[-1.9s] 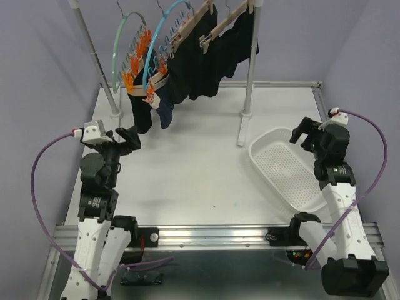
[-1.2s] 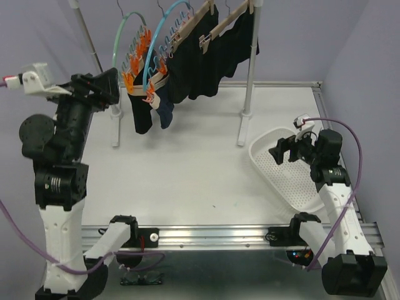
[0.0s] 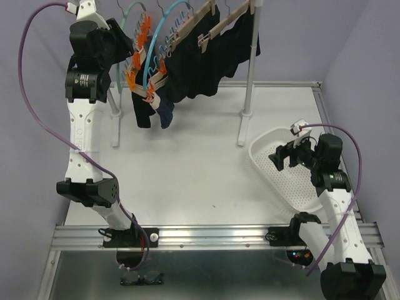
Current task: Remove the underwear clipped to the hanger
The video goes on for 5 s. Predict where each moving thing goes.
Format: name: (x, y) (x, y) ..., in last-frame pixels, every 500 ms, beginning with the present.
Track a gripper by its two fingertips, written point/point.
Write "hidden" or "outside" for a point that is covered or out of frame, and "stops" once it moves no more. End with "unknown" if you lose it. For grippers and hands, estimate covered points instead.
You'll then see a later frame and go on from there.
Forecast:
green clip hanger: (132, 45) (132, 49) (132, 48) (129, 46) (127, 49) (126, 51) (126, 52) (126, 48) (124, 46) (123, 43) (118, 75)
black underwear with beige waistband: (143, 95) (133, 96) (126, 96) (126, 87) (130, 97) (134, 96) (138, 102) (136, 97) (137, 97) (138, 96) (133, 123)
grey striped underwear: (149, 50) hidden hidden hidden hidden hidden (152, 55) (144, 50) (144, 50) (145, 50) (139, 83)
robot's left gripper: (119, 45)/(131, 41) (109, 43)/(122, 39) (96, 38)/(116, 32) (84, 42)/(104, 34) (84, 41)/(105, 34) (96, 44)/(115, 38) (106, 48)/(119, 44) (117, 47)/(118, 46) (116, 42)/(118, 41) (112, 41)/(114, 41) (111, 74)/(113, 73)

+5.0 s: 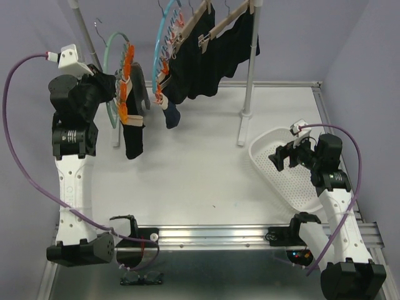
green clip hanger: (118, 77) (131, 120) (146, 144) (154, 160) (173, 158) (186, 146) (196, 141) (200, 142) stops
black underwear with beige waistband: (132, 125) (147, 157) (154, 171) (154, 187) (178, 180) (190, 171) (194, 170) (201, 173) (200, 176) stops
grey striped underwear: (139, 86) (145, 109) (156, 124) (164, 134) (201, 145) (220, 146) (226, 148) (236, 153) (237, 153) (236, 150) (236, 149)
robot's left gripper: (111, 77)/(114, 76) (122, 123)/(124, 122) (134, 149)/(136, 148) (144, 166)/(145, 165) (157, 169)/(158, 169) (159, 148)/(160, 148) (191, 146)/(192, 147) (190, 141)/(191, 142) (183, 148)/(184, 150) stops
robot's right gripper: (269, 155)/(287, 144) (269, 155)/(287, 143) (269, 155)/(287, 143) (269, 156)/(286, 143) (267, 158)/(283, 143) (259, 166)/(265, 146) (254, 155)/(258, 132) (263, 152)/(274, 129) (256, 137)/(269, 125) (249, 124)/(265, 116) (248, 123)/(263, 116)

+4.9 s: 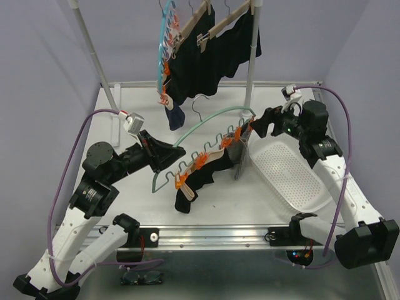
green clip hanger: (201, 144) (201, 142) (201, 140) (201, 139) (200, 140) (199, 142) (199, 140) (199, 138) stops
robot's left gripper: (184, 149)/(185, 150) (184, 148)/(185, 149) (184, 146)/(185, 147) (184, 146)/(185, 147) (181, 148)/(182, 149) (181, 148)/(182, 149) (182, 145)/(183, 146) (181, 142)/(182, 142) stops
robot's right gripper: (250, 123)/(265, 117) (246, 118)/(259, 113) (246, 113)/(255, 110) (247, 113)/(250, 112) (245, 121)/(263, 111) (241, 139)/(253, 124) (235, 129)/(247, 119) (228, 129)/(241, 121) (224, 121)/(237, 114) (225, 121)/(236, 115) (230, 118)/(231, 118)

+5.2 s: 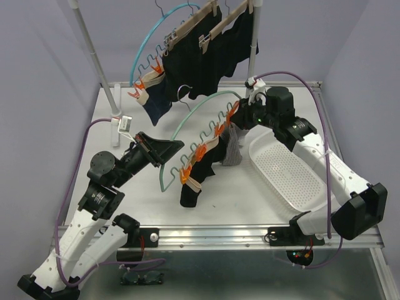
green clip hanger: (198, 136) (198, 136) (198, 136) (198, 136) (197, 135) (194, 134) (184, 134) (180, 134) (184, 135) stops
black underwear with beige waistband: (201, 169) (199, 169) (200, 168) (200, 168) (199, 167) (198, 167) (189, 167) (183, 167) (188, 170) (188, 169) (190, 168)
grey striped underwear: (233, 144) (231, 146) (230, 145) (231, 146) (230, 145) (228, 144) (215, 141) (201, 140) (202, 141) stops
robot's left gripper: (182, 142)/(183, 142) (182, 142)/(183, 142) (182, 142)/(182, 142) (181, 142)/(182, 142) (182, 141)/(183, 141) (179, 141)/(180, 141) (173, 140)/(173, 140) (174, 139)/(174, 139) (178, 141)/(178, 141) stops
robot's right gripper: (229, 118)/(233, 116) (225, 119)/(234, 114) (225, 119)/(236, 112) (224, 118)/(235, 114) (221, 117)/(232, 114) (218, 116)/(228, 111) (215, 113)/(224, 107) (212, 116)/(219, 108) (210, 127)/(216, 115) (209, 121)/(216, 110) (206, 122)/(213, 112)

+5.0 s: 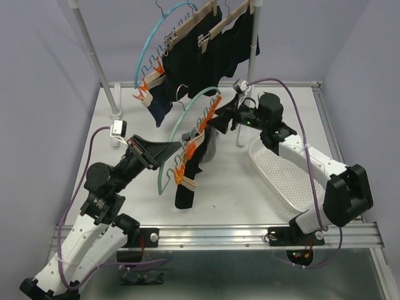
green clip hanger: (187, 136) (187, 135) (187, 135) (187, 135) (187, 134) (186, 132) (182, 138) (179, 144) (170, 147) stops
black underwear with beige waistband: (190, 167) (191, 166) (190, 167) (190, 167) (191, 167) (191, 169) (188, 172) (186, 176) (177, 178) (174, 178) (172, 176)
grey striped underwear: (204, 142) (204, 141) (206, 141) (206, 141) (208, 147) (216, 149) (215, 149) (213, 149) (209, 148) (212, 148) (235, 150)
robot's left gripper: (180, 142)/(180, 142) (180, 142)/(180, 142) (181, 142)/(181, 142) (181, 142)/(181, 142) (181, 142)/(180, 142) (180, 142)/(180, 142) (182, 143)/(182, 143) (179, 150)/(179, 150) (170, 155)/(171, 156) (167, 156)/(168, 157) (167, 159)/(168, 160)
robot's right gripper: (206, 121)/(213, 112) (206, 117)/(214, 109) (206, 116)/(214, 109) (203, 115)/(209, 107) (204, 111)/(206, 109) (206, 117)/(218, 102) (219, 137)/(229, 116) (230, 166)/(233, 145) (226, 161)/(229, 141) (224, 147)/(224, 147) (250, 129)/(250, 129)

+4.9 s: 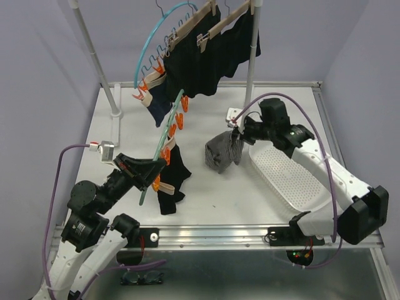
green clip hanger: (165, 146) (173, 145) (180, 144) (188, 144) (200, 142) (211, 139) (221, 136) (223, 135) (225, 135) (228, 134) (228, 132)
black underwear with beige waistband: (171, 176) (176, 174) (179, 174) (187, 173) (198, 172) (210, 171) (220, 171) (221, 171) (222, 172) (223, 172) (226, 169)
grey striped underwear: (224, 151) (262, 149) (287, 141) (284, 162) (283, 168) stops
robot's left gripper: (166, 158)/(167, 159) (172, 158)/(173, 159) (178, 158)/(179, 159) (184, 159)/(184, 160) (192, 157)/(192, 158) (207, 153)/(207, 153) (213, 145)/(213, 145) (220, 144)/(219, 144) stops
robot's right gripper: (232, 134)/(232, 134) (280, 123)/(281, 123) (310, 115)/(310, 115) (291, 147)/(310, 136) (260, 158)/(269, 139) (239, 146)/(246, 130) (237, 133)/(248, 123) (236, 132)/(245, 124) (236, 131)/(246, 124) (237, 133)/(245, 126) (235, 129)/(243, 123)

